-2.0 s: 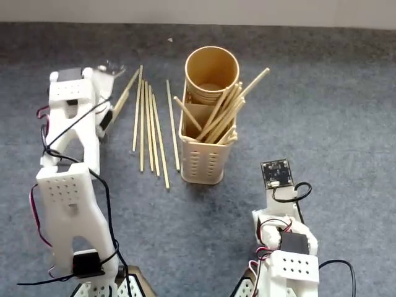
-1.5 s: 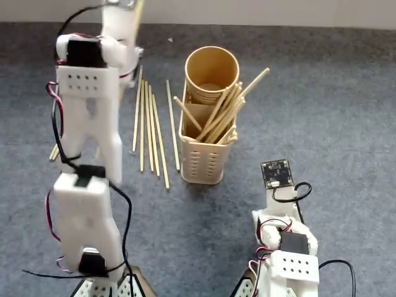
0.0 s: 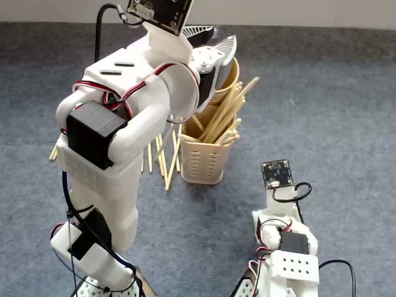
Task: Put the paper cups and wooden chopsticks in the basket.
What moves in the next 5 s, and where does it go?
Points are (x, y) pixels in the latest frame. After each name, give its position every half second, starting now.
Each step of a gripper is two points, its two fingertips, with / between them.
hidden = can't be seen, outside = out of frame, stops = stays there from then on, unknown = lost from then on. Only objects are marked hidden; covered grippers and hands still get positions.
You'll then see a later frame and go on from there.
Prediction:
wooden chopstick: (170, 133) (170, 133) (170, 129) (171, 122) (171, 121) (173, 124) (172, 156) (166, 227) stops
left gripper: (215, 27)/(235, 36) (135, 96)/(153, 102) (122, 136)/(137, 141) (142, 150)/(153, 154) (133, 140)/(145, 143) (144, 139)/(163, 139) (138, 137)/(161, 134) (113, 132)/(137, 129) (128, 124)/(146, 124) (142, 119)/(149, 120) (134, 75)/(142, 77)

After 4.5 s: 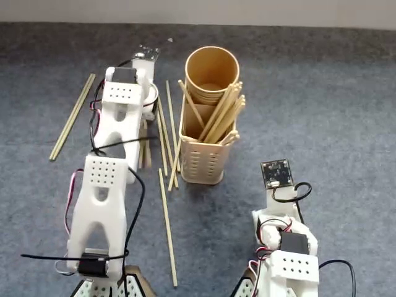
wooden chopstick: (144, 106) hidden (209, 34) (232, 45) (239, 69) hidden hidden hidden hidden hidden hidden
wooden chopstick: (144, 123) hidden (204, 53) (221, 59) (225, 102) (220, 127) stops
wooden chopstick: (146, 123) hidden (208, 53) (224, 59) (226, 106) (221, 134) stops
wooden chopstick: (71, 116) (71, 116) (71, 116) (71, 116) (71, 116) (71, 116) (71, 116) (71, 116) (71, 116) (85, 119) (76, 50)
wooden chopstick: (74, 118) (74, 118) (74, 118) (74, 118) (74, 118) (74, 118) (74, 118) (74, 118) (74, 118) (89, 119) (78, 54)
left gripper: (142, 119)/(149, 120) (134, 75)/(142, 77) (185, 45)/(195, 46) (226, 38)/(239, 42) (231, 42)/(250, 52) (183, 78)/(205, 86) (110, 123)/(131, 126) (55, 124)/(74, 124) (59, 135)/(79, 137) (75, 126)/(80, 131) (71, 60)/(79, 62)

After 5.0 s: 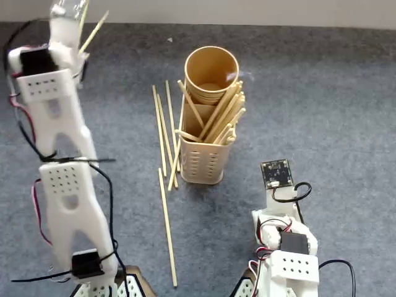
wooden chopstick: (76, 50) (181, 43) (189, 61) (216, 65) (237, 65) (242, 74) (239, 88) (228, 106) (219, 121) stops
wooden chopstick: (78, 54) (182, 47) (193, 63) (223, 67) (245, 67) (248, 80) (246, 94) (244, 105) (242, 113) stops
left gripper: (71, 60)/(79, 62) (186, 35)/(197, 37) (182, 69)/(191, 74) (206, 82)/(213, 86) (225, 81)/(232, 86) (230, 88)/(239, 94) (206, 94)/(220, 99) (144, 94)/(164, 97) (99, 97)/(123, 99) (121, 112)/(143, 114) (144, 126)/(163, 128)

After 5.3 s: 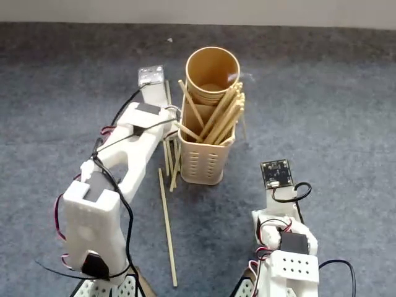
wooden chopstick: (168, 227) (168, 227) (168, 227) (168, 227) (168, 227) (168, 227) (168, 227) (168, 227) (168, 228) (165, 177) (160, 93)
wooden chopstick: (163, 131) (158, 101) (170, 37) (201, 50) (220, 58) (222, 90) (218, 124) stops
wooden chopstick: (168, 141) (162, 113) (173, 52) (200, 62) (220, 67) (222, 96) (219, 128) stops
left gripper: (157, 135)/(174, 137) (157, 102)/(165, 103) (170, 38)/(180, 40) (195, 57)/(207, 61) (214, 60)/(229, 66) (189, 64)/(213, 70) (151, 91)/(178, 95) (151, 170)/(171, 173) (157, 206)/(169, 209) (156, 157)/(164, 158) (147, 70)/(156, 70)

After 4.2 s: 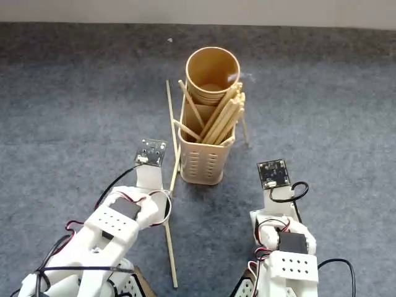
wooden chopstick: (168, 228) (163, 144) (158, 59) (169, 47) (191, 84) (213, 121) (222, 136) stops
wooden chopstick: (179, 146) (179, 146) (179, 146) (179, 146) (179, 146) (179, 146) (179, 146) (179, 146) (179, 146) (165, 140) (130, 132)
wooden chopstick: (173, 126) (173, 126) (173, 126) (173, 126) (173, 126) (173, 126) (173, 126) (173, 126) (173, 126) (165, 126) (138, 132)
left gripper: (161, 209)/(168, 211) (152, 122)/(160, 123) (143, 35)/(152, 35) (142, 8)/(153, 7) (145, 21)/(159, 19) (148, 34)/(165, 31) (140, 60)/(161, 58) (124, 95)/(152, 95) (156, 134)/(177, 135) (162, 129)/(171, 131) (132, 124)/(141, 125)

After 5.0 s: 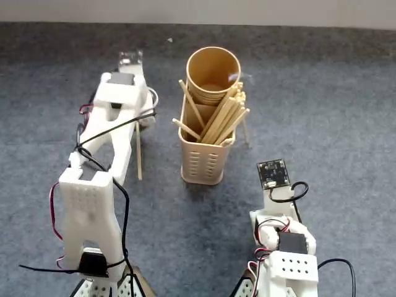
beige plastic basket: (206, 132) (206, 132) (206, 132) (206, 132) (206, 132) (206, 132) (206, 132) (204, 134) (204, 133) (203, 132) (181, 126)
stack of brown paper cups: (213, 79) (213, 79) (213, 79) (213, 79) (213, 79) (213, 79) (213, 79) (206, 81) (205, 80) (204, 79) (180, 73)
bundle of wooden chopsticks: (218, 126) (218, 126) (218, 126) (218, 126) (218, 126) (218, 126) (218, 126) (216, 128) (215, 127) (214, 126) (192, 120)
wooden chopstick: (219, 124) (219, 124) (219, 124) (219, 124) (219, 124) (219, 124) (219, 124) (217, 126) (217, 125) (216, 124) (193, 118)
wooden chopstick: (222, 136) (222, 136) (222, 136) (222, 136) (222, 136) (221, 134) (220, 134) (218, 136) (218, 135) (217, 135) (194, 127)
wooden chopstick: (130, 132) (144, 86) (157, 40) (196, 50) (219, 62) (217, 106) (217, 123) (215, 124) (215, 123) (214, 123) (191, 116)
wooden chopstick: (220, 127) (220, 127) (220, 127) (220, 127) (220, 127) (220, 127) (220, 127) (218, 129) (217, 128) (216, 127) (194, 121)
wooden chopstick: (221, 134) (221, 134) (221, 134) (221, 134) (221, 134) (221, 134) (221, 134) (219, 136) (218, 135) (217, 134) (195, 127)
wooden chopstick: (218, 124) (218, 124) (218, 124) (218, 124) (218, 124) (218, 124) (218, 124) (216, 126) (215, 124) (214, 124) (192, 117)
wooden chopstick: (219, 128) (219, 128) (219, 128) (219, 128) (219, 128) (219, 128) (219, 128) (217, 130) (217, 129) (216, 128) (193, 122)
wooden chopstick: (138, 132) (147, 96) (156, 59) (194, 65) (214, 78) (211, 114) (212, 125) (210, 127) (209, 124) (208, 123) (186, 116)
wooden chopstick: (219, 121) (219, 121) (219, 121) (219, 121) (219, 121) (219, 121) (219, 121) (217, 123) (217, 122) (216, 121) (193, 115)
wooden chopstick: (242, 115) (242, 115) (242, 115) (242, 115) (242, 115) (242, 115) (242, 115) (240, 115) (239, 115) (238, 115) (227, 116)
left gripper: (132, 124)/(141, 125) (143, 79)/(153, 80) (153, 33)/(165, 35) (191, 54)/(201, 56) (210, 80)/(219, 83) (195, 94)/(213, 101) (177, 76)/(199, 80) (169, 84)/(190, 83) (170, 101)/(190, 100) (176, 129)/(190, 131) (156, 130)/(169, 131)

